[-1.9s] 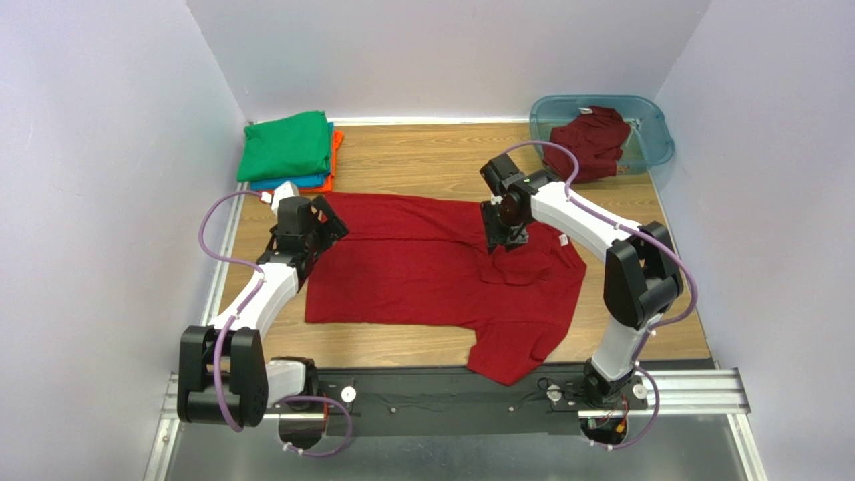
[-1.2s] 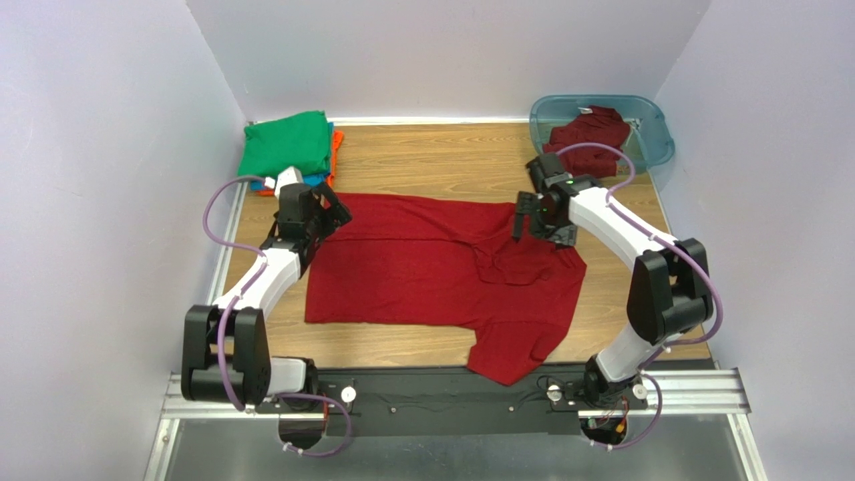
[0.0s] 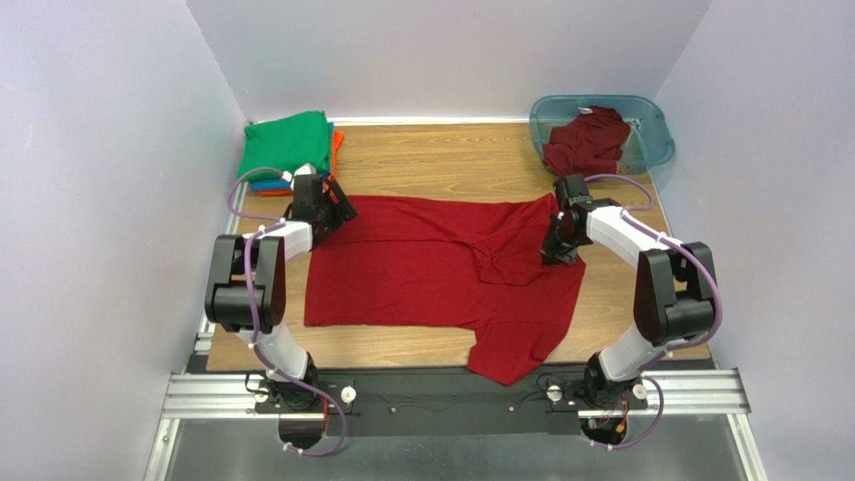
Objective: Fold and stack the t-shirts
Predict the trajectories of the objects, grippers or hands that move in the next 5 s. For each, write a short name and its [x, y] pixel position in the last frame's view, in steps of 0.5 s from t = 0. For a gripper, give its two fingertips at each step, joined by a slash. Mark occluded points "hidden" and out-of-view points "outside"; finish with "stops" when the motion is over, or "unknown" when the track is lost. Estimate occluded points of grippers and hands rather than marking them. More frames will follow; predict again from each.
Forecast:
left gripper: [331, 230]/[355, 215] [328, 238]/[352, 223] [326, 243]/[350, 228] [326, 233]/[350, 218] [331, 224]/[355, 210] [331, 226]/[355, 212] [328, 219]/[352, 205] [332, 233]/[356, 217] [342, 247]/[366, 232] [348, 235]/[372, 220] [357, 220]/[381, 205]
right gripper: [544, 261]/[553, 263] [548, 262]/[557, 265] [549, 259]/[562, 264] [533, 237]/[568, 249] [516, 213]/[551, 225] [519, 205]/[552, 218] [520, 198]/[554, 210] [520, 219]/[554, 232] [518, 250]/[553, 260] [520, 245]/[555, 255] [526, 234]/[561, 246]

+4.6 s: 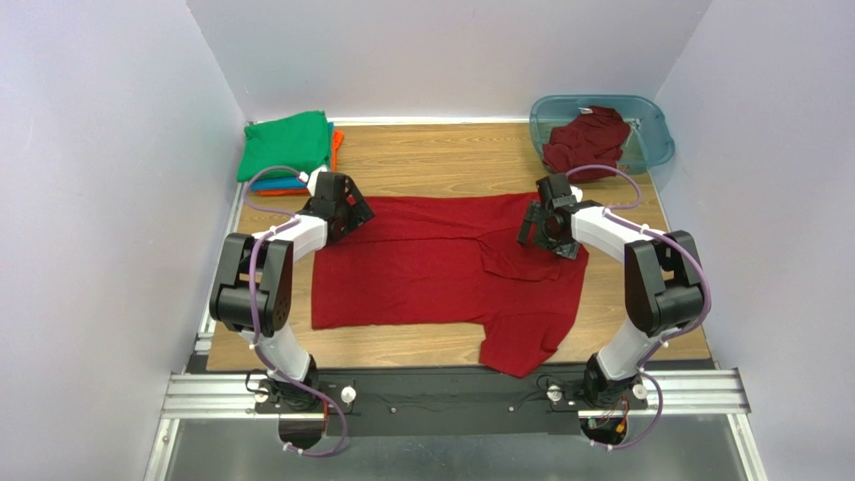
left gripper: [349, 231]/[373, 216] [359, 216]/[383, 202] [350, 225]/[374, 209] [356, 289]/[380, 269] [354, 315]/[378, 288] [352, 306]/[364, 294] [351, 301]/[357, 295] stops
right gripper: [521, 242]/[556, 253] [528, 232]/[562, 245] [536, 221]/[571, 235] [537, 232]/[571, 245] [536, 238]/[570, 251] [535, 239]/[569, 252] [529, 240]/[565, 254] [504, 305]/[541, 304] [513, 356]/[547, 349] [514, 363]/[540, 358] [523, 357]/[533, 355]

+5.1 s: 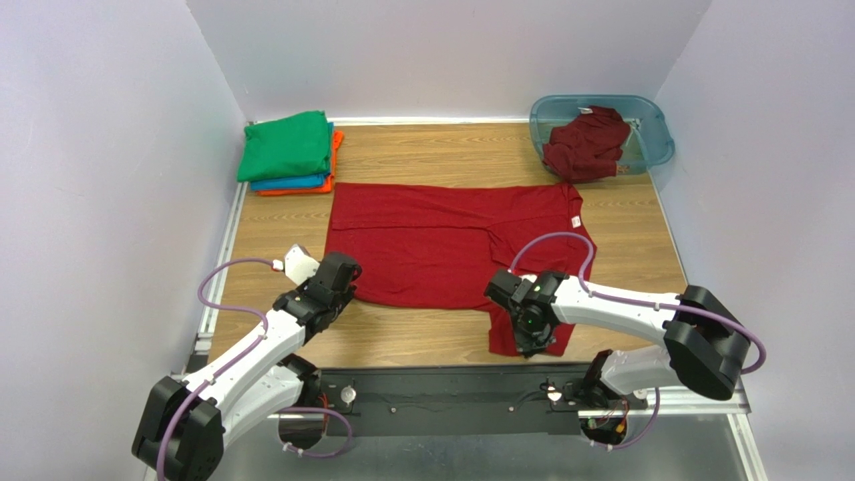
red t-shirt: [468, 258] [468, 255] [464, 246] [461, 236] [461, 231] stops
left gripper: [351, 295]/[357, 291] [352, 289]/[358, 285] [354, 276]/[359, 272] [353, 256]/[358, 252] [352, 243]/[358, 239] [351, 235]/[357, 231] [353, 229]/[358, 224] [346, 220]/[359, 210] [343, 221]/[368, 205] [354, 236]/[378, 220] [355, 241]/[378, 225]
right gripper: [525, 355]/[532, 354] [523, 330]/[530, 330] [520, 287]/[527, 287] [516, 252]/[523, 252] [520, 235]/[527, 235] [522, 223]/[529, 223] [521, 207]/[528, 207] [511, 203]/[530, 206] [497, 211]/[531, 217] [479, 210]/[513, 215] [466, 186]/[501, 193]

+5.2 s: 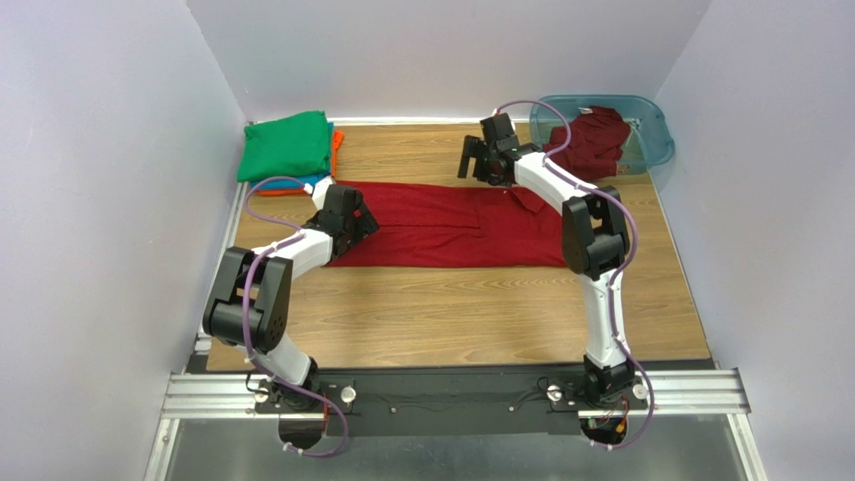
red t-shirt: [457, 226] [457, 226] [458, 224] [460, 222] [460, 222] [451, 223] [433, 230] [427, 248] [427, 255] stops
left gripper: [355, 243]/[378, 227] [355, 239]/[379, 223] [357, 239]/[381, 223] [357, 226]/[381, 210] [364, 211]/[388, 197] [375, 235]/[399, 222] [387, 280]/[409, 266] [417, 312]/[439, 297] [454, 318]/[479, 303] [436, 323]/[460, 307] [402, 325]/[422, 310]
right gripper: [461, 176]/[496, 184] [480, 195]/[514, 203] [495, 193]/[529, 201] [514, 184]/[547, 194] [519, 210]/[553, 221] [510, 211]/[543, 220] [479, 183]/[511, 192] [446, 163]/[478, 172] [438, 156]/[470, 165] [451, 157]/[484, 164] [448, 189]/[483, 193]

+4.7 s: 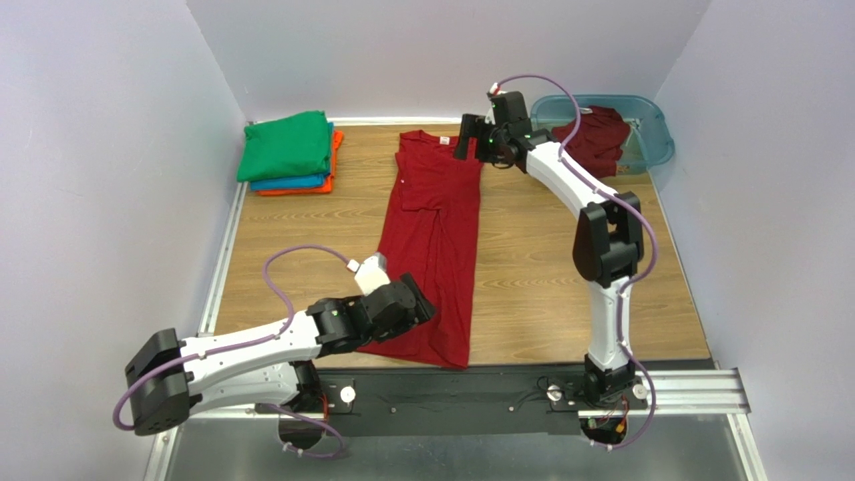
red t-shirt: [427, 255] [427, 255] [438, 234] [446, 225] stops
left gripper: [413, 329]/[434, 313] [395, 323]/[414, 308] [404, 322]/[427, 308] [404, 311]/[428, 296] [393, 325]/[413, 309] [398, 327]/[413, 315] [399, 326]/[405, 321] stops
right gripper: [458, 158]/[493, 164] [440, 211]/[475, 213] [443, 201]/[477, 202] [452, 199]/[487, 200] [449, 279]/[481, 274] [461, 305]/[483, 303] [469, 305]/[477, 303] [460, 306]/[473, 303] [450, 314]/[482, 306] [475, 309]/[509, 307] [492, 315]/[517, 315]

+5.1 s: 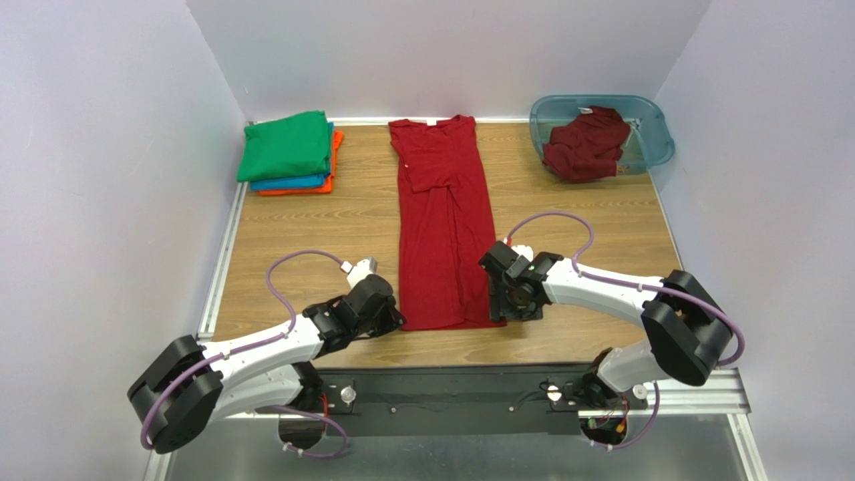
red t-shirt: [446, 224] [447, 229] [446, 227] [445, 211] [446, 198] [446, 192] stops
left gripper: [399, 326]/[405, 321] [402, 328]/[407, 323] [409, 319]/[414, 314] [411, 275]/[416, 270] [408, 238]/[413, 232] [407, 212]/[413, 206] [407, 201]/[412, 195] [403, 199]/[413, 193] [390, 208]/[413, 198] [375, 242]/[399, 230] [370, 263]/[394, 250]
right gripper: [496, 319]/[516, 319] [504, 329]/[512, 329] [497, 314]/[504, 314] [485, 276]/[492, 276] [481, 239]/[488, 239] [481, 215]/[488, 215] [481, 203]/[488, 204] [480, 199]/[493, 201] [471, 201]/[503, 203] [458, 219]/[492, 220] [436, 216]/[469, 216]

